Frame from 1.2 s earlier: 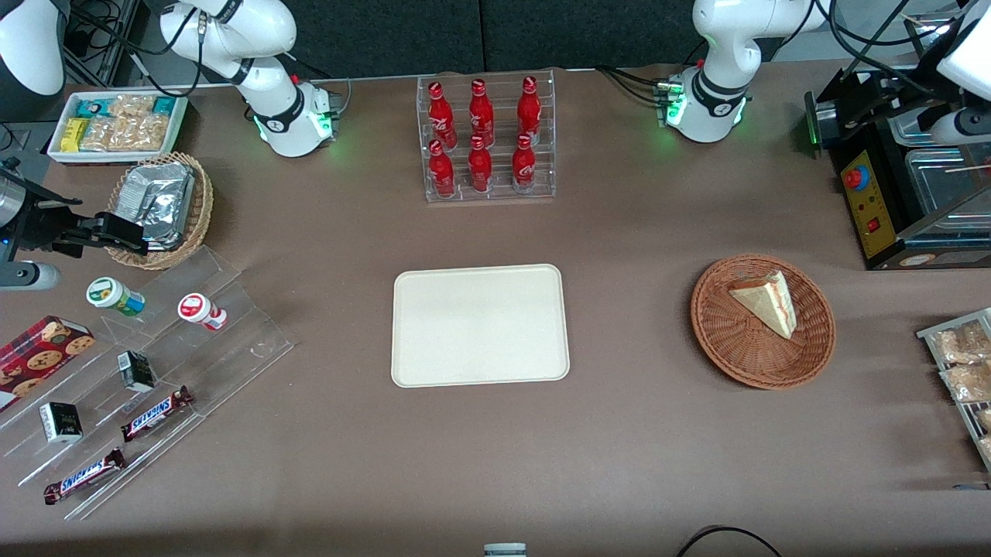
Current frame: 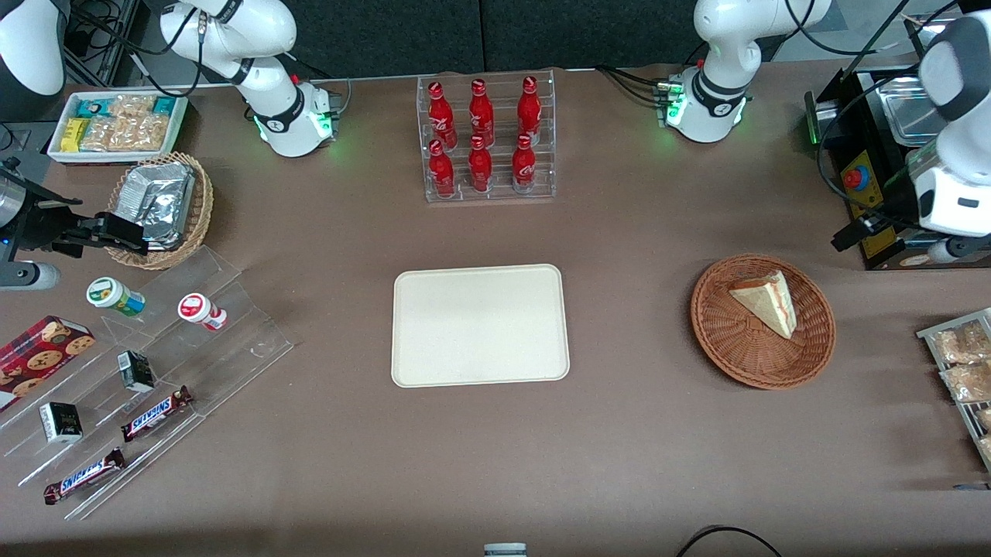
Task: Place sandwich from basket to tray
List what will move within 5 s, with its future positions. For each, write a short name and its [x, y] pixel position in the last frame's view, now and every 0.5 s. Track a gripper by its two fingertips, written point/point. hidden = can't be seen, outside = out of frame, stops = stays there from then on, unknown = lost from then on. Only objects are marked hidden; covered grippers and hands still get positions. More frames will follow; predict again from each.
triangular sandwich: [768, 302] [768, 302] [768, 302] [768, 302] [768, 303] [770, 303] [770, 285] [731, 266] [657, 273] [574, 296] [546, 309]
gripper: [838, 245]/[881, 219] [811, 276]/[837, 246] [776, 305]/[793, 274] [764, 307]/[781, 276] [761, 302]/[772, 282] [764, 297]/[767, 291] [771, 275]/[776, 268] [737, 245]/[743, 240] [640, 231]/[647, 228] [569, 265]/[577, 264] [541, 290]/[548, 290]

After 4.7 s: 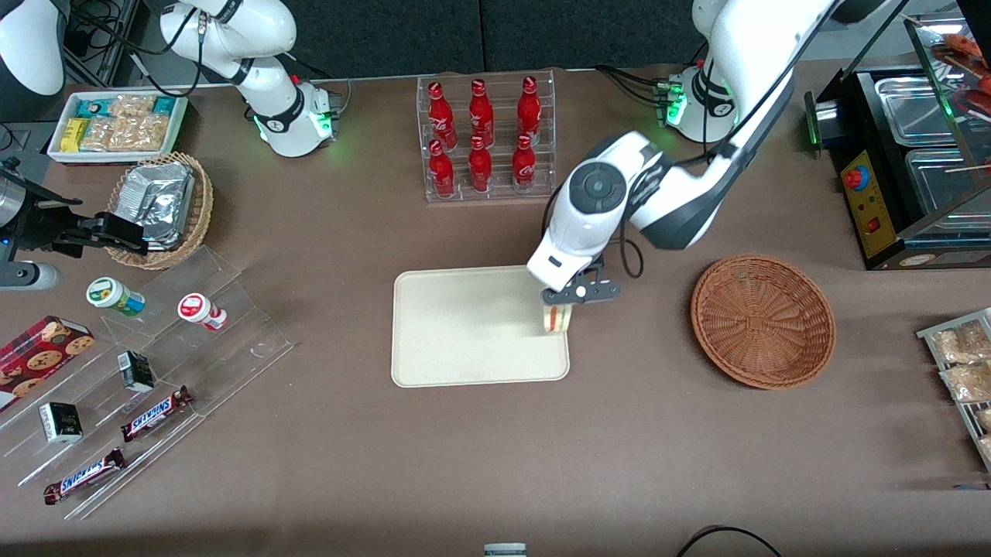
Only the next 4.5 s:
triangular sandwich: [556, 305] [539, 311] [529, 315] stops
gripper: [556, 279]/[563, 278] [535, 291]/[541, 291] [523, 299]/[529, 298] [518, 300]/[534, 297] [513, 306]/[555, 296] [566, 274]/[614, 255] [615, 254]/[668, 230] [708, 219]/[772, 200] [846, 161]/[918, 150] [898, 139]/[972, 135]

